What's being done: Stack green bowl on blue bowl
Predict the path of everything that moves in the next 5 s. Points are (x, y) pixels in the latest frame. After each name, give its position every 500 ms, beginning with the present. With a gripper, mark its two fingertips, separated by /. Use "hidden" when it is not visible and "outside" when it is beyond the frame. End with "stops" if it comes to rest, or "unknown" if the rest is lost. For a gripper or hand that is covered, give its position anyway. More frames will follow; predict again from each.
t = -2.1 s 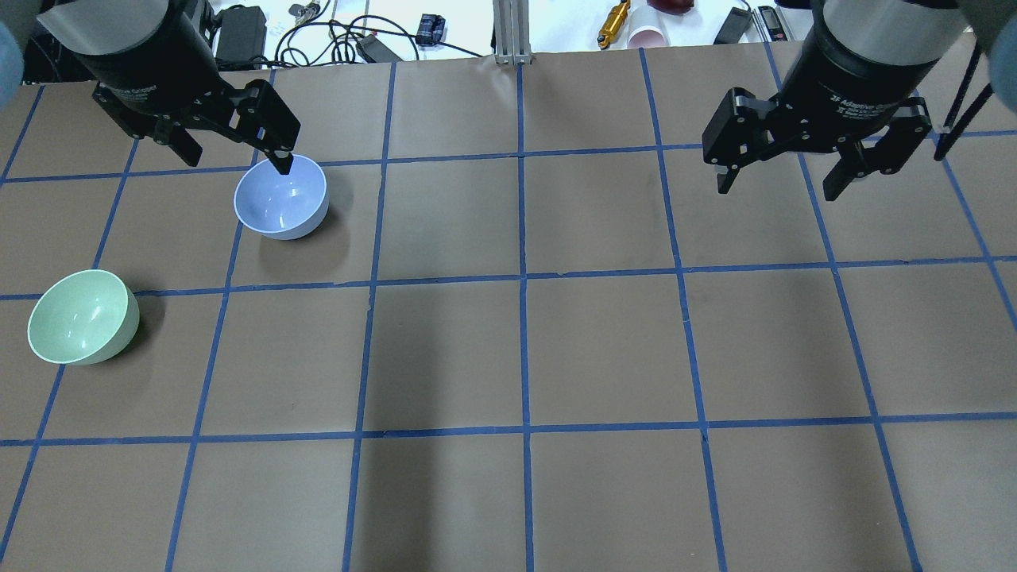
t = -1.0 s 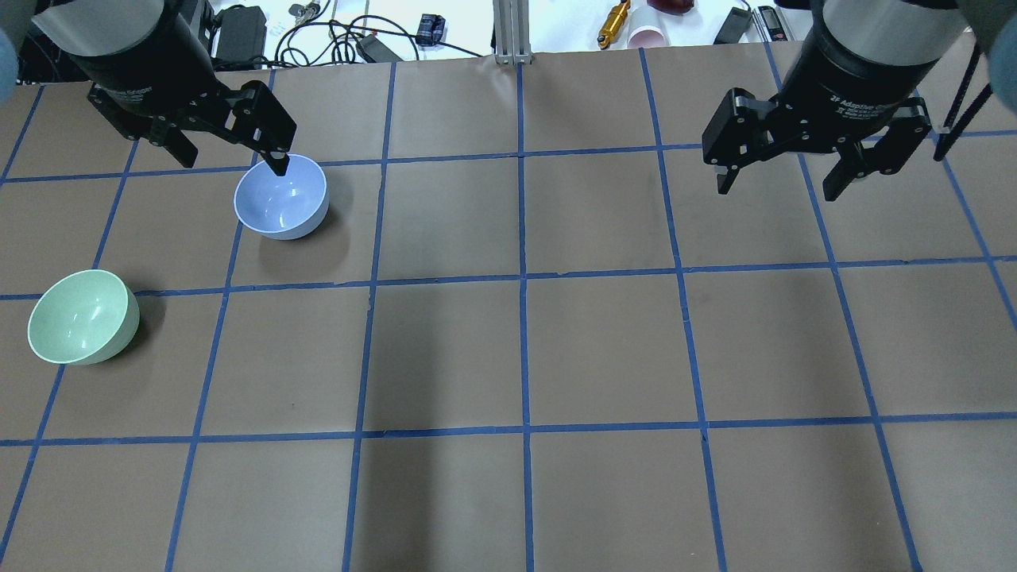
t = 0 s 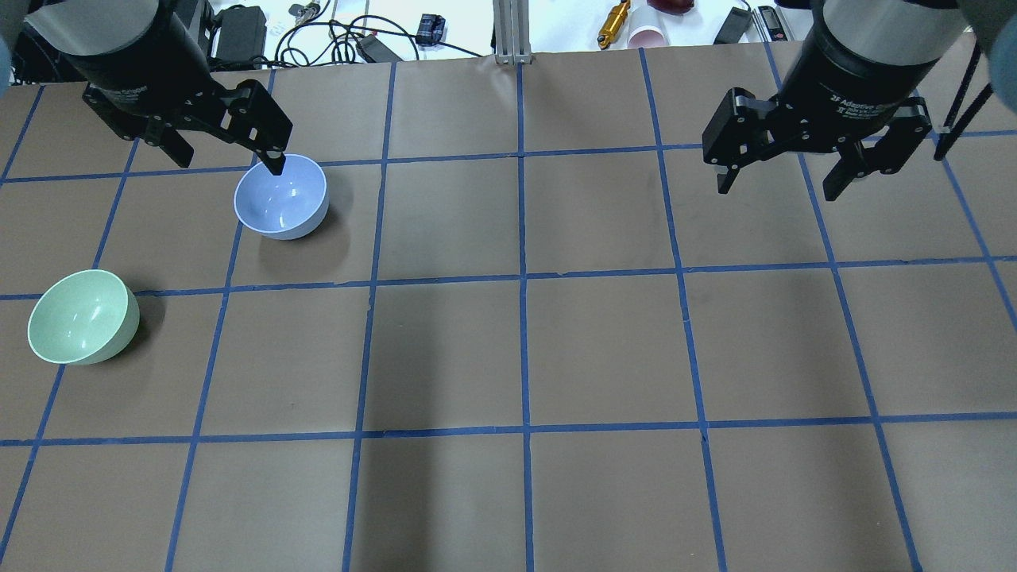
left gripper: (184, 165)/(278, 173) (181, 165)/(274, 172) (119, 179)/(210, 177) (59, 199)/(146, 189) (39, 237)/(111, 229) (18, 275)/(77, 268) (0, 310)/(50, 304) (0, 322)/(64, 317) (0, 334)/(78, 331) (3, 339)/(83, 335) (7, 340)/(86, 339)

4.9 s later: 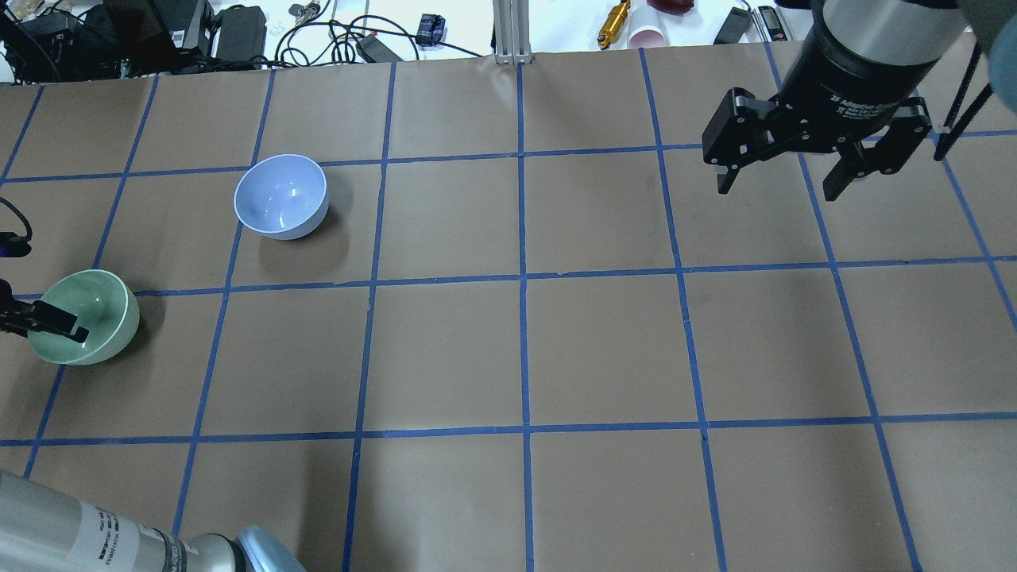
green bowl: (83, 316) (83, 316) (79, 322) (79, 323) (83, 318) (91, 311) (90, 307) (75, 293) (92, 238) (152, 191) (192, 179)
left gripper: (6, 340)/(86, 338) (8, 341)/(87, 340) (37, 338)/(81, 340) (43, 335)/(77, 338) (43, 329)/(75, 331) (44, 321)/(75, 322) (41, 316)/(71, 317) (26, 304)/(57, 304) (43, 251)/(76, 253) (106, 210)/(135, 212) (146, 196)/(173, 198)

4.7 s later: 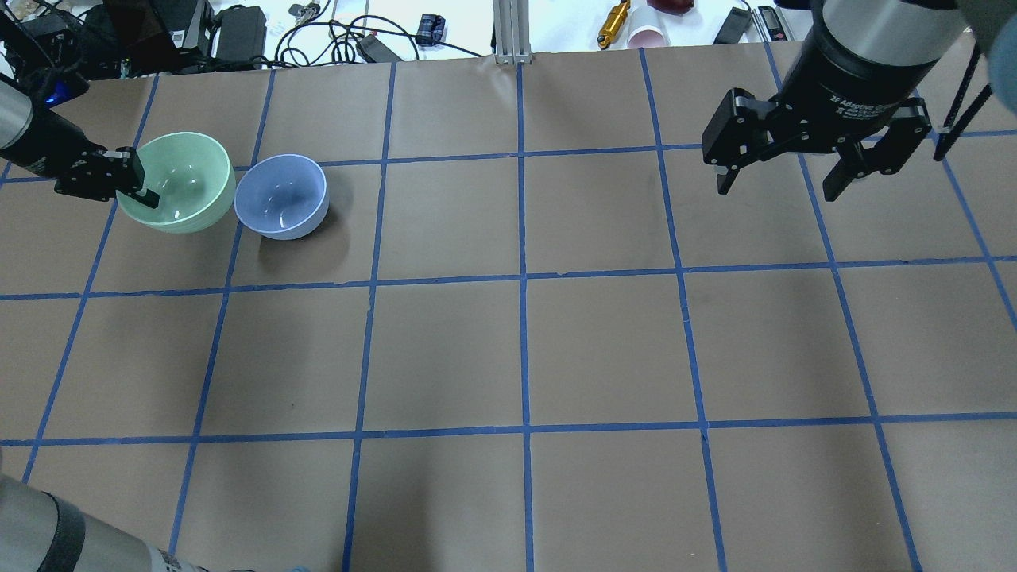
green bowl: (176, 183) (208, 175) (240, 167) (253, 161) (260, 156) (267, 151) (265, 160) (264, 165) (266, 173) (274, 185) (275, 188)
left gripper: (129, 200)/(157, 202) (163, 192)/(189, 194) (197, 185)/(220, 186) (210, 178)/(232, 180) (216, 173)/(237, 174) (222, 167)/(243, 169) (221, 176)/(241, 177) (219, 181)/(240, 182) (220, 185)/(239, 186) (199, 187)/(239, 180) (176, 172)/(239, 168)

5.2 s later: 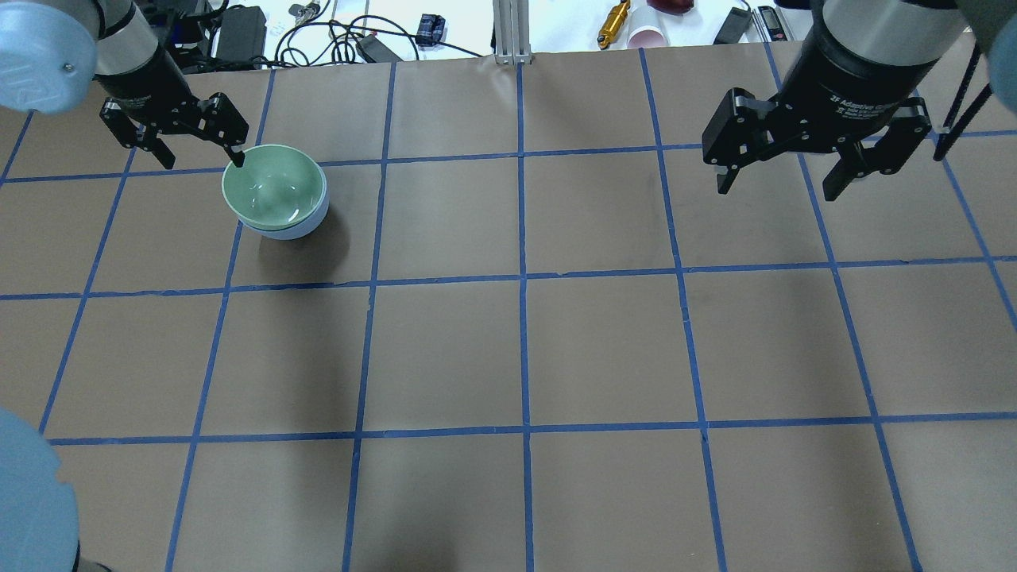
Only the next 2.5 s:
left gripper: (170, 165)/(240, 164) (210, 167)/(289, 166) (240, 169)/(327, 170) (247, 170)/(336, 175) stops

